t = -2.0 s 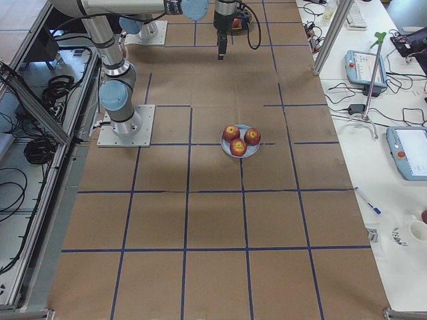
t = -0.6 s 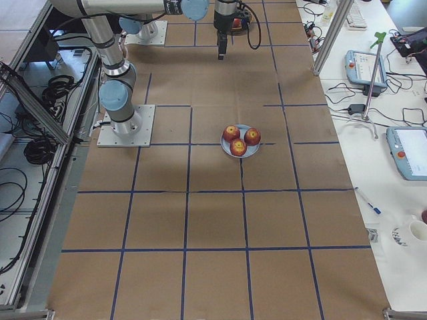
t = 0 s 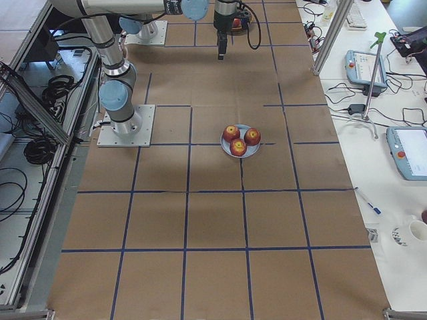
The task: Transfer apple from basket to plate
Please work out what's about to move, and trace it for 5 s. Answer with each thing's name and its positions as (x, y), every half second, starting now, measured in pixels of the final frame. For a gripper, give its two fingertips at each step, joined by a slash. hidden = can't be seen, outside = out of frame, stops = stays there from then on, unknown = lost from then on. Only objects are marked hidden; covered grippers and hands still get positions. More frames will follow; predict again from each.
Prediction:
red-yellow apple: (236, 23) (236, 23) (236, 23) (236, 23) (236, 23) (236, 23) (236, 23) (236, 23) (235, 25) (235, 30) (235, 34)
robot's left gripper: outside/(226, 9) outside/(227, 7) outside/(227, 9) (235, 2)/(232, 11) (239, 10)/(235, 18) (239, 16)/(234, 24) (237, 21)/(232, 28) (237, 23)/(233, 30) (238, 22)/(236, 27) (241, 17)/(239, 22) (238, 32)/(237, 38)

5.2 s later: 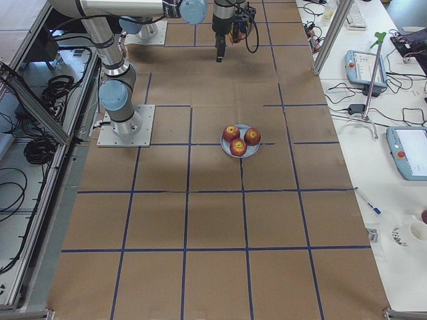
red-yellow apple: (235, 37) (236, 49) (236, 62) (237, 69) stops
robot's left gripper: (238, 46)/(237, 51) (239, 66)/(238, 72) (239, 69)/(237, 75) (239, 67)/(237, 76) (242, 55)/(239, 66) (239, 19)/(237, 30) outside/(230, 2) outside outside stops
robot's right gripper: (218, 48)/(219, 62) (218, 49)/(219, 62) (218, 49)/(219, 62) (218, 49)/(219, 62) (218, 49)/(219, 62) (218, 49)/(219, 62) (221, 49)/(222, 62) (227, 42)/(228, 55) (234, 38)/(234, 49) (235, 47)/(236, 58) (238, 58)/(239, 68)

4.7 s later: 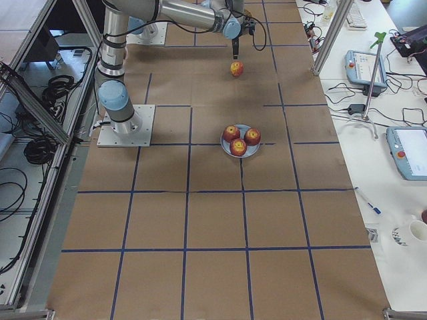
red-yellow apple: (237, 69) (237, 69) (237, 69) (238, 62) (240, 56) (243, 69) (246, 88) (242, 111) (239, 126) stops
robot's right gripper: (236, 52)/(237, 62) (239, 60)/(240, 70) (238, 64)/(240, 74) (237, 68)/(238, 76) (240, 60)/(241, 66) (246, 61)/(247, 67) (245, 92)/(248, 100) (239, 119)/(242, 128) (238, 126)/(242, 135) (239, 129)/(242, 138) (241, 126)/(247, 139)

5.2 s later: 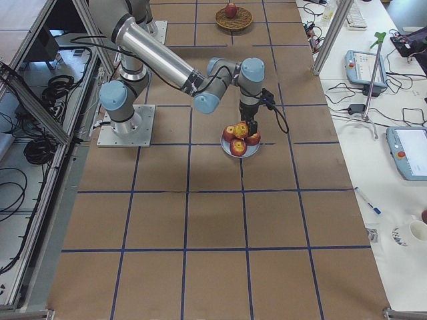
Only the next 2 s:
robot's right gripper: (244, 120)/(250, 135) (243, 93)/(249, 108) (229, 56)/(231, 70) (221, 44)/(223, 56) (222, 44)/(223, 57)

